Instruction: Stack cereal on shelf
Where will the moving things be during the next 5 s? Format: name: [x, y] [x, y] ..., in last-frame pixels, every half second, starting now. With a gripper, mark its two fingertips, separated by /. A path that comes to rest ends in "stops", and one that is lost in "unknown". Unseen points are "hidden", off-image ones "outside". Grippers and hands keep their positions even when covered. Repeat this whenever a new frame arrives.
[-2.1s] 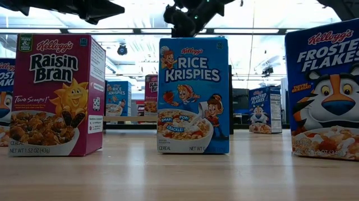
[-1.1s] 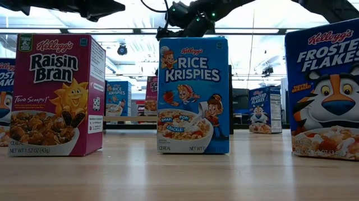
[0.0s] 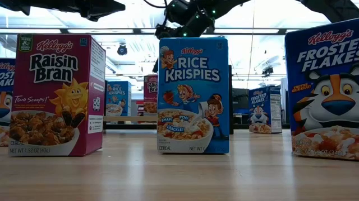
robot's right gripper: [154, 71]/[159, 74] [153, 77]/[157, 79] [151, 70]/[155, 73] [152, 77]/[156, 79] [152, 71]/[157, 72] [154, 78]/[159, 79] [154, 80]/[159, 81] [155, 82]/[160, 84] [155, 84]/[159, 85] [153, 81]/[157, 81] [153, 80]/[156, 81]

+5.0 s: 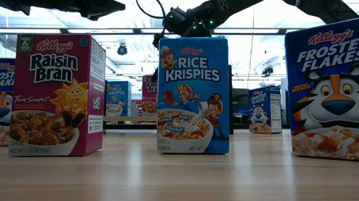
robot's right gripper: [153, 80]/[156, 81] [153, 80]/[156, 81] [154, 74]/[156, 75] [154, 71]/[156, 71] [156, 76]/[157, 76] [155, 89]/[158, 89] [155, 78]/[158, 79] [162, 62]/[163, 64] [170, 83]/[170, 83] [168, 82]/[168, 82] [172, 80]/[172, 80]

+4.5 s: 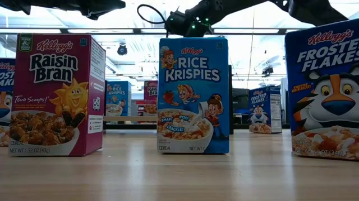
robot's right gripper: [168, 82]/[168, 82] [172, 80]/[172, 80] [142, 59]/[142, 59] [145, 77]/[145, 77] [147, 78]/[147, 78] [160, 75]/[160, 75] [164, 82]/[164, 82] [165, 82]/[165, 82] [161, 73]/[161, 73] [173, 63]/[173, 63] [183, 36]/[183, 36]

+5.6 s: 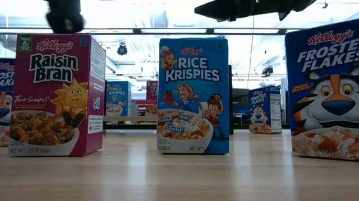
blue Frosted Flakes box: [6, 102] [6, 102] [6, 102] [6, 102] [17, 93] [45, 71] [73, 48] [119, 45] [169, 47] hidden hidden
robot's left gripper: [82, 24]/[82, 24] [44, 50]/[39, 42] [39, 52]/[17, 41] [35, 58]/[9, 49] [30, 75]/[4, 69] [25, 74]/[10, 71] [70, 36]/[60, 29] [133, 7]/[131, 4] [163, 32]/[164, 31] [178, 65]/[179, 66] [184, 75]/[185, 76]
robot's right gripper: [194, 10]/[194, 10] [194, 11]/[194, 11] [195, 14]/[195, 14] [195, 14]/[195, 14] [195, 16]/[195, 16] [195, 16]/[195, 16] [209, 14]/[209, 14] [218, 14]/[218, 14] [221, 20]/[221, 20] [222, 23]/[222, 23] [222, 24]/[222, 24]

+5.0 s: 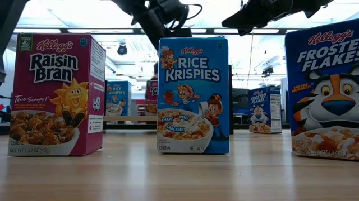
robot's left gripper: [184, 75]/[185, 76] [185, 73]/[187, 75] [173, 60]/[174, 61] [154, 45]/[153, 42] [142, 34]/[142, 30] [139, 29]/[139, 25] [139, 30]/[139, 27] [139, 31]/[139, 27] [139, 31]/[139, 27] [140, 34]/[140, 31] [142, 34]/[142, 31]
robot's right gripper: [222, 24]/[222, 24] [222, 24]/[222, 24] [222, 24]/[222, 24] [222, 25]/[222, 25] [214, 28]/[214, 28] [192, 51]/[192, 51] [183, 63]/[184, 66] [185, 74]/[185, 76] [184, 78]/[184, 80] [182, 76]/[182, 78] [182, 82]/[182, 83]

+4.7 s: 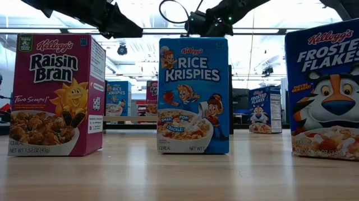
robot's right gripper: [182, 79]/[182, 81] [182, 81]/[182, 82] [182, 81]/[182, 82] [183, 82]/[184, 83] [192, 87]/[193, 87] [195, 88]/[194, 87] [195, 88]/[195, 87] [195, 87]/[194, 87] [195, 83]/[194, 82] [189, 61]/[191, 63] [198, 86]/[198, 86]

